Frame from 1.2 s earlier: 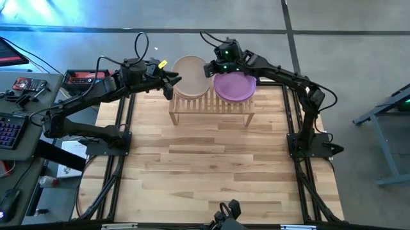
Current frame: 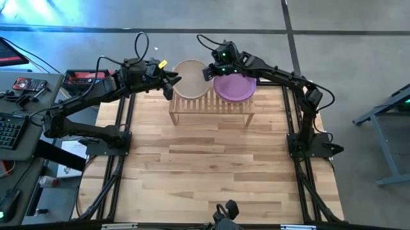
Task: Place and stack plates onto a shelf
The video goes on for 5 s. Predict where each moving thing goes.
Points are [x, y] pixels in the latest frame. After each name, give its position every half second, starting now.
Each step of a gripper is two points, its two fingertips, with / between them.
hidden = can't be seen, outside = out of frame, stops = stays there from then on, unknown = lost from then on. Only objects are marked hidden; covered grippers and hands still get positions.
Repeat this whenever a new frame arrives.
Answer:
robot's left gripper: [178, 74]/[181, 77] [178, 74]/[181, 77] [178, 75]/[180, 78] [178, 75]/[180, 78] [178, 75]/[180, 78] [180, 95]/[181, 98] [179, 111]/[179, 116] [167, 129]/[165, 134] [159, 138]/[158, 143] [153, 137]/[151, 142] [159, 141]/[157, 146]
robot's right gripper: [205, 70]/[206, 70] [204, 69]/[207, 68] [197, 84]/[199, 82] [200, 91]/[202, 88] [200, 91]/[203, 89] [203, 86]/[205, 83] [207, 86]/[209, 83] [199, 94]/[201, 91] [198, 92]/[199, 90] [197, 91]/[199, 89] [196, 95]/[197, 93]

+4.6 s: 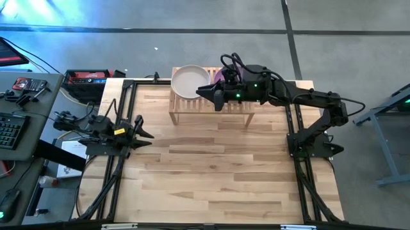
robot's right gripper: [197, 92]/[199, 89] [196, 96]/[196, 94] [234, 85]/[234, 81] [272, 79]/[274, 76] [281, 97]/[281, 93] [272, 113]/[272, 110] [262, 126]/[261, 122] [257, 131]/[256, 127] [256, 134]/[255, 131] stops

